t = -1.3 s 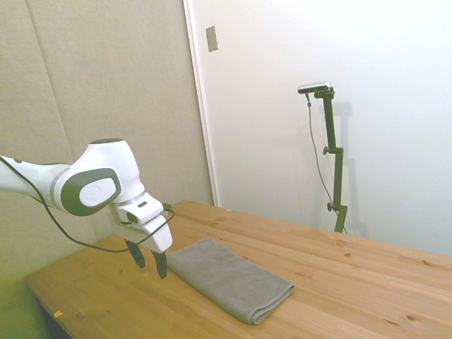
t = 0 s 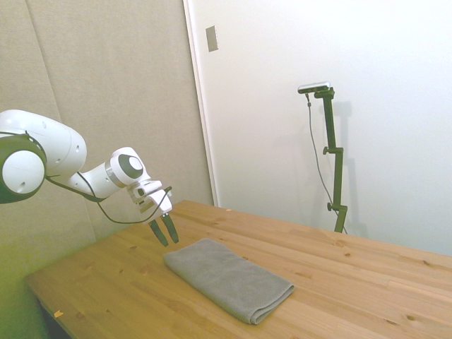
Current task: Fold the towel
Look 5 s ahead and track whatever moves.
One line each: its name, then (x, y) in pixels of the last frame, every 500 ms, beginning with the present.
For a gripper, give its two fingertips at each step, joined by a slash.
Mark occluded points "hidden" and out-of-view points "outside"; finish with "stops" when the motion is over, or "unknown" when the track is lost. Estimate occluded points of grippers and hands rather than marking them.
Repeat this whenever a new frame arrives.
gray towel: (227, 278) (227, 278) (227, 278) (227, 278) (227, 278) (227, 278) (222, 275) (208, 265) (212, 261) (223, 265) (233, 271)
gripper: (176, 239)/(167, 243) (176, 241)/(167, 247) (182, 243)/(175, 252) (195, 247)/(188, 257) (197, 248)/(189, 257) (194, 252)/(190, 256) (189, 256)/(188, 256) (170, 241)/(170, 241) (194, 231)/(194, 231) (216, 239)/(216, 239) (236, 261)/(236, 261)

